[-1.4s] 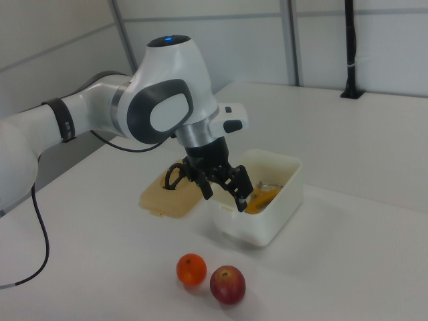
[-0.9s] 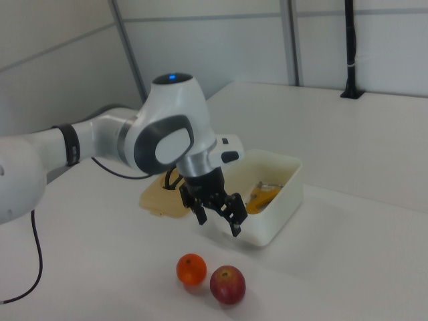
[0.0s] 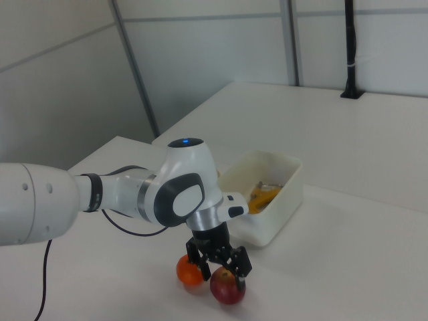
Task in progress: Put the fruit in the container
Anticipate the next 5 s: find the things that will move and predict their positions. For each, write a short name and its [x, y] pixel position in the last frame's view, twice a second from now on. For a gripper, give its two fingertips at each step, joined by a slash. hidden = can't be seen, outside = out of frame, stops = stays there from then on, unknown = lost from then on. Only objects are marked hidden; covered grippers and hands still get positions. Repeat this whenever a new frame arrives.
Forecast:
red apple: [228, 285] [229, 270] [231, 255] [235, 204] [241, 189] [247, 201] [254, 212] stops
orange: [191, 270] [191, 270] [191, 270] [191, 270] [191, 270] [191, 270] [191, 270] [191, 270] [192, 266] [196, 250] [203, 230]
gripper: [241, 287]/[210, 279] [245, 292]/[216, 285] [245, 261]/[217, 254] [246, 193]/[219, 184] [251, 198]/[227, 188] [248, 192]/[221, 181] [218, 228]/[189, 219] [205, 264]/[175, 258] [202, 276]/[172, 273] [202, 274]/[180, 272] [207, 234]/[185, 232]

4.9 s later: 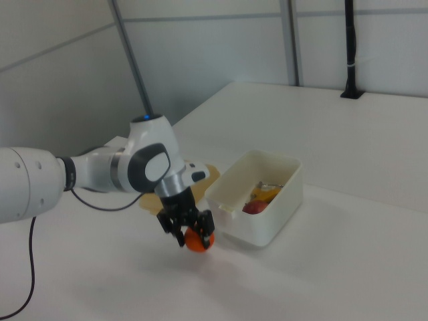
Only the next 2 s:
orange: [199, 237] [216, 206] [229, 185] [230, 199] [230, 210]
gripper: [206, 247]/[185, 245] [216, 202]/[195, 198] [238, 196]/[217, 190] [236, 200]/[208, 191] [240, 212]/[210, 204]

